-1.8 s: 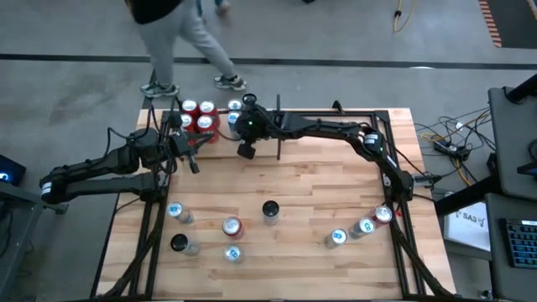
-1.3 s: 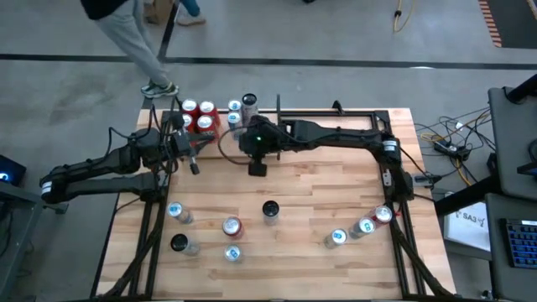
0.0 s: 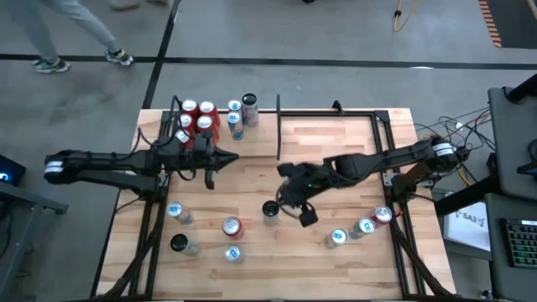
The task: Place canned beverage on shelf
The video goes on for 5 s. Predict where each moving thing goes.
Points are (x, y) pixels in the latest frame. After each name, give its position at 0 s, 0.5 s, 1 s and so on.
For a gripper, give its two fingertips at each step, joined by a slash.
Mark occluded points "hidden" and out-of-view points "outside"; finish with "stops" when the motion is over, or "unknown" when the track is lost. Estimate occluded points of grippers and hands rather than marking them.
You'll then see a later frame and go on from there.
robot's left gripper: (239, 156)/(239, 156) (240, 157)/(240, 157) (240, 157)/(240, 157) (239, 156)/(239, 156) (240, 157)/(240, 157) (240, 158)/(240, 158) (240, 158)/(240, 158) (238, 156)/(238, 156) (229, 146)/(229, 146) (225, 146)/(225, 146) (220, 138)/(220, 138)
robot's right gripper: (276, 204)/(276, 204) (271, 210)/(270, 206) (272, 213)/(270, 191) (272, 219)/(270, 198) (270, 216)/(269, 194) (275, 221)/(274, 199) (273, 220)/(272, 200) (268, 208)/(267, 194) (252, 178)/(251, 163) (243, 156)/(244, 142) (243, 144)/(245, 132)

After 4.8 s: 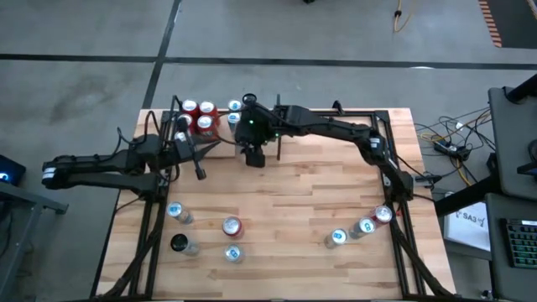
robot's right gripper: (242, 149)/(243, 137) (244, 142)/(246, 129) (244, 142)/(246, 130) (244, 144)/(246, 132) (248, 141)/(251, 130) (246, 140)/(249, 123) (246, 132)/(250, 115) (247, 147)/(248, 136) (255, 136)/(255, 135) (260, 127)/(260, 127) (256, 127)/(256, 127)

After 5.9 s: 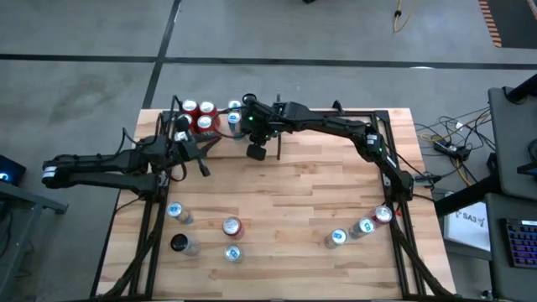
robot's right gripper: (251, 137)/(251, 137) (251, 131)/(251, 131) (253, 127)/(253, 126) (251, 127)/(252, 127) (253, 127)/(253, 126) (248, 140)/(248, 140) (269, 147)/(270, 147) (306, 176)/(306, 176) (336, 192)/(336, 192) (363, 210)/(363, 210) (378, 214)/(379, 214)

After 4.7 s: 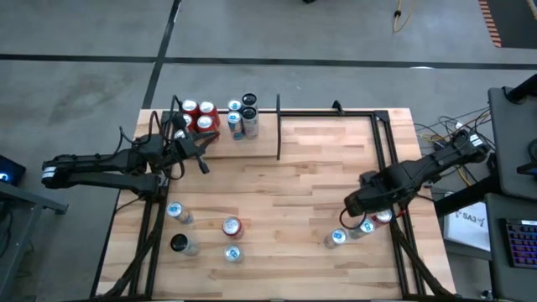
robot's right gripper: (370, 210)/(371, 210) (381, 218)/(382, 218) (380, 216)/(380, 216) (381, 209)/(382, 209) (377, 212)/(384, 211) (377, 209)/(397, 209) (374, 208)/(393, 208) (373, 214)/(391, 214) (374, 212)/(390, 213) (370, 205)/(376, 205) (368, 200)/(368, 200)

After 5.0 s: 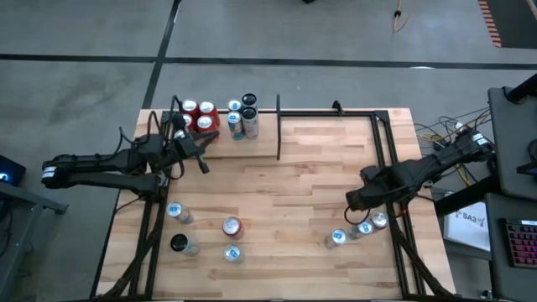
red soda can: (376, 222) (376, 222) (376, 222) hidden hidden hidden hidden hidden (337, 172) hidden (300, 175)
robot's right gripper: (368, 200)/(368, 200) (366, 206)/(366, 205) (379, 219)/(378, 204) (384, 231)/(383, 211) (381, 229)/(380, 208) (378, 230)/(377, 210) (378, 225)/(380, 208) (370, 196)/(377, 181) (339, 174)/(348, 160) (313, 178)/(319, 164) (298, 177)/(308, 165)

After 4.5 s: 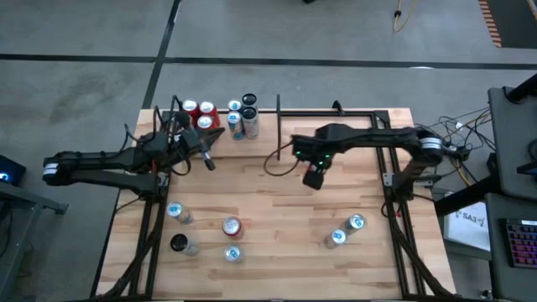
red soda can: hidden (300, 175) (300, 177) (299, 177) (299, 177) (298, 176) (297, 176) (295, 175) (293, 177) (289, 181) (287, 182)
robot's right gripper: (313, 178)/(319, 164) (298, 177)/(308, 165) (295, 178)/(307, 168) (292, 179)/(306, 167) (291, 172)/(307, 158) (308, 166)/(319, 156) (310, 174)/(311, 173) (303, 181)/(303, 180) (310, 164)/(310, 164) (302, 179)/(302, 179) (294, 178)/(294, 178)

